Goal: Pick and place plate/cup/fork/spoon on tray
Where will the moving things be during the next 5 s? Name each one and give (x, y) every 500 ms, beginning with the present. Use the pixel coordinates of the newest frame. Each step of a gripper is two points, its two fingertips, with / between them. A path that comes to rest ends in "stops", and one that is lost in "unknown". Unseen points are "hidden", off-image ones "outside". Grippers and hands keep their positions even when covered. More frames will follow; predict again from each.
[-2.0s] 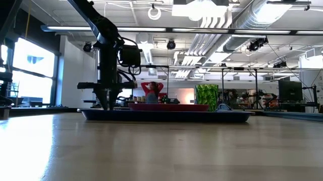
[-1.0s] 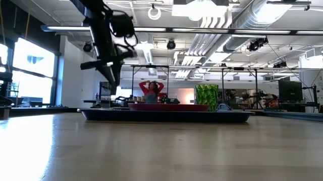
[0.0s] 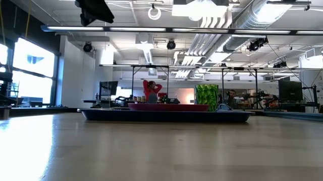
robot's right gripper: outside (205, 1)/(218, 8) (271, 17)/(291, 19) outside outside outside outside outside outside outside outside

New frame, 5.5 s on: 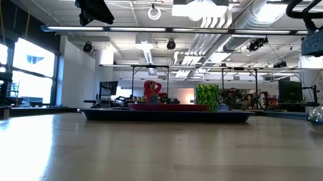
spoon with wooden handle: (318, 116) (320, 121) (322, 127) (322, 128) (322, 128) (321, 126) (315, 123) (295, 117) (269, 113) (253, 125) (249, 127)
robot's right gripper: outside outside outside outside outside outside outside outside (264, 107)/(266, 108) (251, 119)/(253, 120) (246, 120)/(249, 121)

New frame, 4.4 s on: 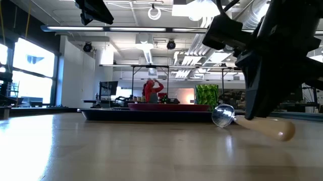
spoon with wooden handle: (254, 125) (249, 127) (246, 128) (243, 129) (241, 130) stops
robot's left gripper: (113, 23)/(114, 21) (113, 23)/(114, 21) (113, 24)/(114, 21) (113, 24)/(113, 21) (113, 24)/(113, 21) (110, 30)/(110, 28) (121, 11)/(122, 8) outside (157, 3)/outside (167, 35)/(170, 31) (159, 41)/(163, 37)
robot's right gripper: (252, 116)/(254, 117) (249, 121)/(251, 122) (241, 119)/(245, 121) (234, 118)/(245, 122) (214, 83)/(222, 88) (198, 58)/(203, 62) (193, 44)/(198, 48) (199, 4)/(202, 9) (227, 6)/(229, 10) (249, 28)/(251, 32) (265, 38)/(267, 41)

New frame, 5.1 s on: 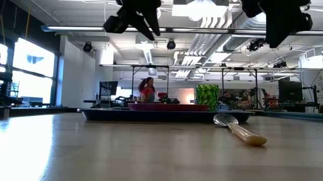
spoon with wooden handle: (241, 130) (241, 130) (241, 130) (236, 130) (209, 128) (192, 124) stops
robot's left gripper: (154, 40)/(158, 37) (151, 30)/(154, 26) (150, 30)/(153, 26) (150, 30)/(153, 26) (150, 30)/(153, 26) (146, 33)/(149, 30) (144, 37)/(146, 34) (146, 36)/(148, 33) (154, 38)/(156, 35) (153, 43)/(158, 35) (164, 51)/(173, 40)
robot's right gripper: (270, 43)/(272, 46) (265, 76)/(269, 79) (255, 116)/(261, 118) (246, 129)/(253, 131) (217, 123)/(224, 127) (203, 108)/(210, 112) (206, 41)/(211, 46) (219, 21)/(223, 26) (235, 23)/(238, 27) (239, 25)/(242, 29) (247, 30)/(249, 34)

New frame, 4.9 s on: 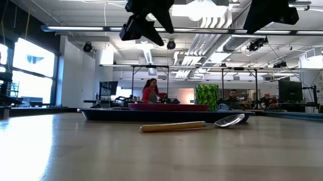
spoon with wooden handle: (192, 124) (192, 124) (192, 124) (192, 124) (192, 124) (191, 124) (189, 124) (190, 119) (193, 111) (190, 101) (164, 86)
robot's left gripper: (163, 46)/(171, 35) (163, 81)/(172, 74) (171, 103)/(182, 97) (176, 116)/(187, 112) (175, 125)/(185, 122) (171, 131)/(179, 132) (174, 131)/(176, 131) (180, 123)/(183, 123) (188, 115)/(192, 114) (183, 102)/(187, 100) (154, 74)/(157, 74)

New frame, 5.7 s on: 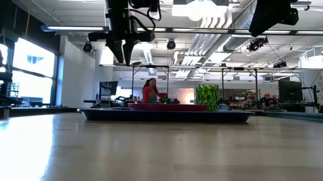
spoon with wooden handle: (127, 64) (122, 81) (117, 97) hidden hidden hidden hidden hidden hidden hidden hidden
robot's left gripper: (124, 65)/(127, 65) (113, 83)/(117, 83) (112, 100)/(116, 100) (113, 110)/(117, 110) (114, 115)/(118, 115) (113, 115)/(120, 115) (116, 114)/(123, 114) (115, 114)/(122, 114) (114, 113)/(121, 112) (115, 111)/(121, 111) (123, 81)/(129, 79)

